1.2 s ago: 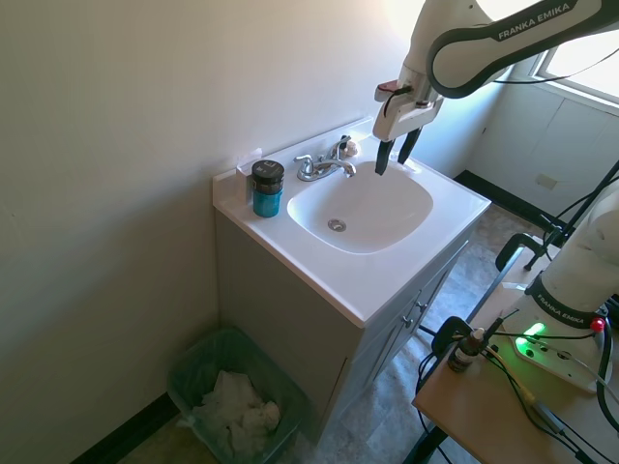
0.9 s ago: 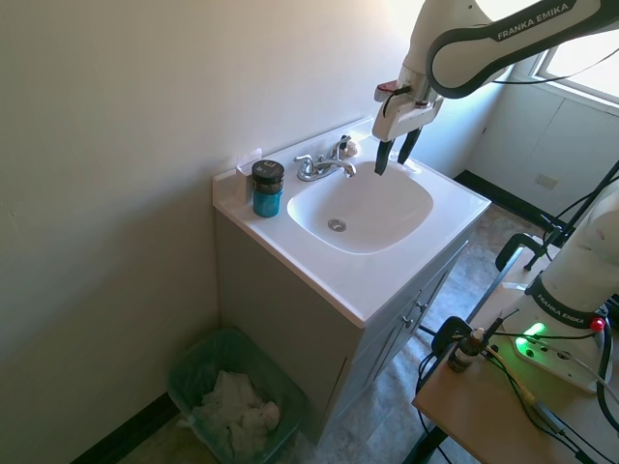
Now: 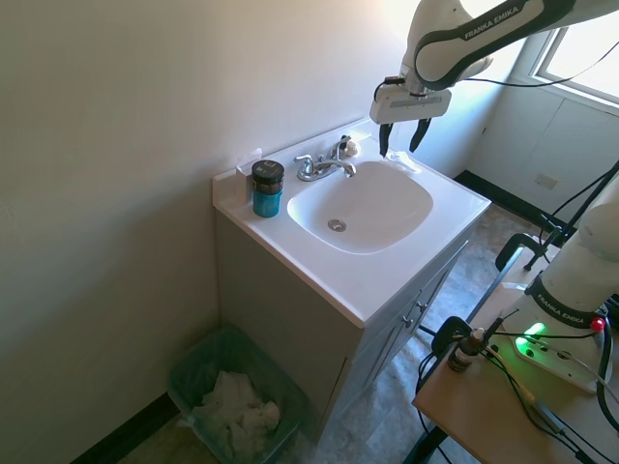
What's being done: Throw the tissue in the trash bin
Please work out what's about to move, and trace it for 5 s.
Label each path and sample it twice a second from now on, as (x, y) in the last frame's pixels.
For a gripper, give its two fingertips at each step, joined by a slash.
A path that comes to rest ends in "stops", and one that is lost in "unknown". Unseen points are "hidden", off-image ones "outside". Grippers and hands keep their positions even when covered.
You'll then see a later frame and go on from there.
crumpled white tissue: (402, 160) (402, 160) (402, 160) (402, 160) (402, 160) (401, 160) (396, 149) (387, 129) (363, 112) (329, 111) (285, 145)
gripper: (410, 150)/(384, 155) (423, 156)/(395, 159) (417, 156)/(389, 158) (415, 160)/(387, 161) (413, 165)/(387, 165) (407, 164)/(388, 163) (400, 162)/(389, 161) (388, 138)/(387, 138) (368, 105)/(368, 105) (329, 112)/(329, 112) (286, 151)/(286, 151)

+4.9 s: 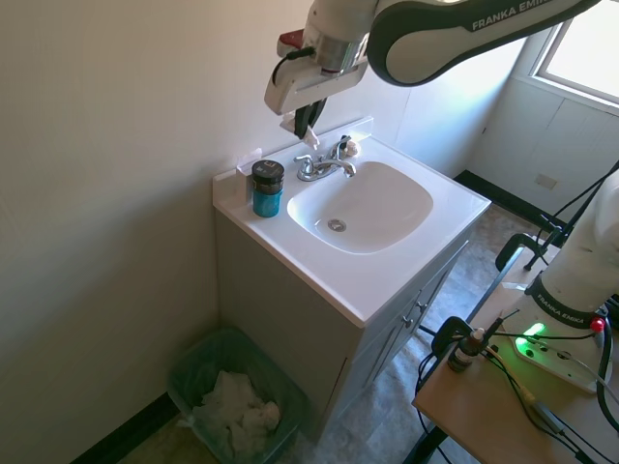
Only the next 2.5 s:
crumpled white tissue: (300, 130) (257, 189) (236, 236) (234, 249) (231, 325) (228, 402)
gripper: (298, 139)/(298, 139) (255, 191)/(255, 191) (235, 245)/(235, 245) (236, 246)/(236, 246) (242, 244)/(233, 257) (249, 232)/(229, 260)

